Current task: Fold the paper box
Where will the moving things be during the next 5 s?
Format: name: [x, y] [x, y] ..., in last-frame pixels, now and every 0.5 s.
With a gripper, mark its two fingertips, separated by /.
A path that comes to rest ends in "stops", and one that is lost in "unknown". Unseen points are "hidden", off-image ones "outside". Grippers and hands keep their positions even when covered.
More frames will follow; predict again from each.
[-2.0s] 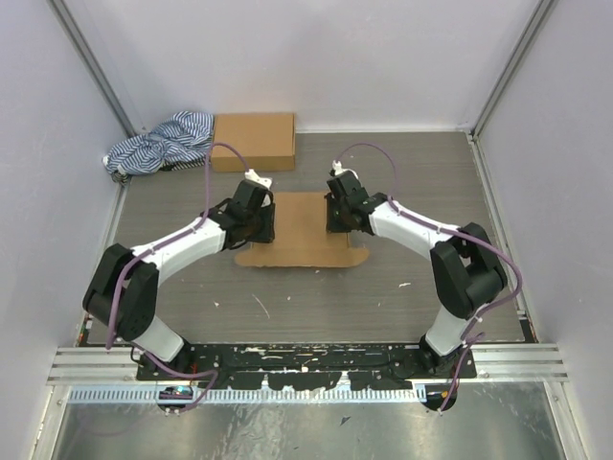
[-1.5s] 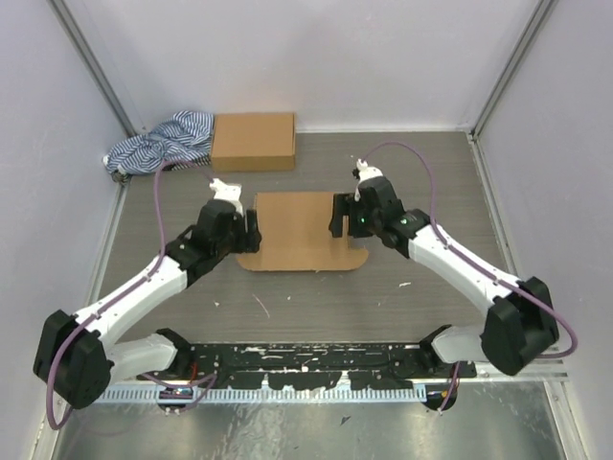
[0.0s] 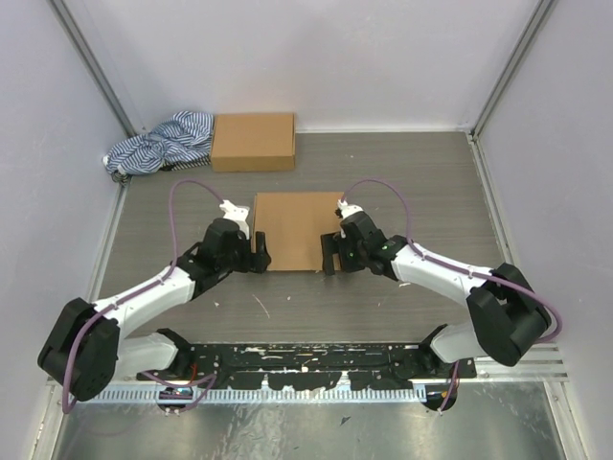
robot's left gripper: [247, 255]/[270, 258] [249, 262]/[271, 265] [250, 259]/[271, 262] [249, 261]/[271, 264] [247, 263]/[269, 266] [248, 263]/[270, 266] [247, 264]/[269, 266] [246, 267]/[268, 269] [246, 269]/[268, 272] [247, 274]/[269, 276] [243, 274]/[264, 276]
robot's right gripper: [324, 267]/[352, 261] [322, 270]/[349, 263] [322, 269]/[349, 262] [323, 272]/[350, 264] [322, 273]/[349, 265] [321, 279]/[348, 270] [320, 278]/[346, 270] [321, 279]/[347, 270] [321, 279]/[346, 270] [321, 278]/[347, 269] [327, 281]/[353, 272]

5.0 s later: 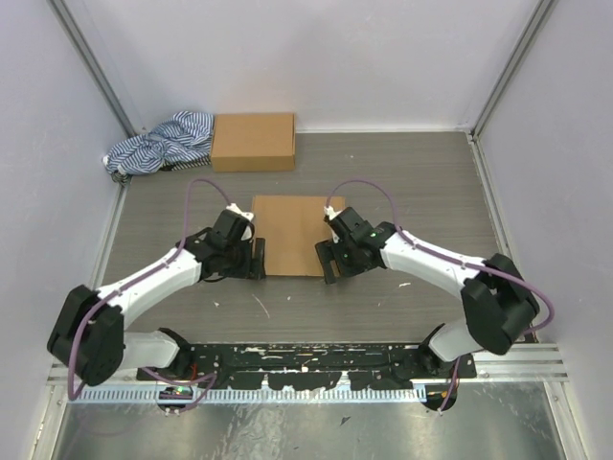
robot's right gripper: [327, 281]/[353, 271] [326, 271]/[352, 262] [324, 270]/[351, 262] [321, 271]/[348, 265] [319, 270]/[345, 264] [321, 273]/[346, 267] [323, 276]/[347, 271] [321, 275]/[345, 271] [319, 283]/[343, 277] stops

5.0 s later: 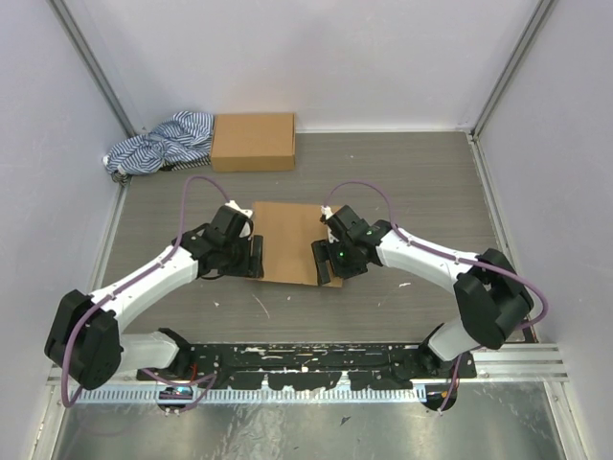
brown cardboard box: [296, 243] [296, 243] [296, 242] [296, 242] [296, 242] [298, 252] [281, 272] [281, 280] [284, 281] [284, 281] [272, 274]
robot's left gripper: [243, 272]/[263, 274] [246, 273]/[265, 275] [241, 273]/[260, 274] [253, 271]/[253, 271] [255, 280]/[255, 280] [253, 275]/[253, 275] [224, 283]/[224, 283] [235, 285]/[235, 285] [230, 283]/[232, 282] [242, 260]/[247, 259] [261, 241]/[266, 241]
robot's right gripper: [319, 283]/[343, 277] [322, 281]/[346, 275] [324, 278]/[350, 271] [305, 191]/[305, 191] [288, 191]/[288, 191] [286, 215]/[287, 215] [270, 241]/[271, 241] [288, 239]/[288, 239] [307, 231]/[307, 231] [342, 240]/[343, 240] [337, 300]/[338, 299]

